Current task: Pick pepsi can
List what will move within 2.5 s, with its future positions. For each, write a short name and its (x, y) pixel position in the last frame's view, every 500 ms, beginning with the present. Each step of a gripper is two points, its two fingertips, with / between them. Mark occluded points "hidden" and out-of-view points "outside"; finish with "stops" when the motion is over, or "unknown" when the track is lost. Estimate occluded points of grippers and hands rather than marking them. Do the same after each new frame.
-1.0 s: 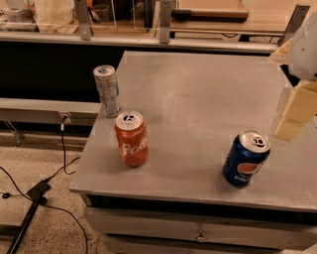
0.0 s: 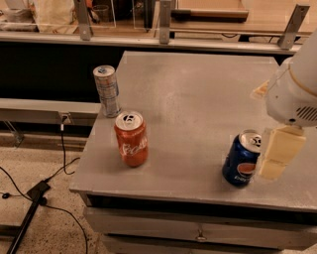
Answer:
blue Pepsi can: (246, 158) (246, 158) (246, 158) (246, 155) (262, 146) (277, 138)
robot gripper: (265, 179)/(252, 95) (256, 188)/(245, 110) (250, 179)/(243, 117) (248, 170)/(241, 126) (266, 159)/(259, 121) (284, 152)/(277, 113)

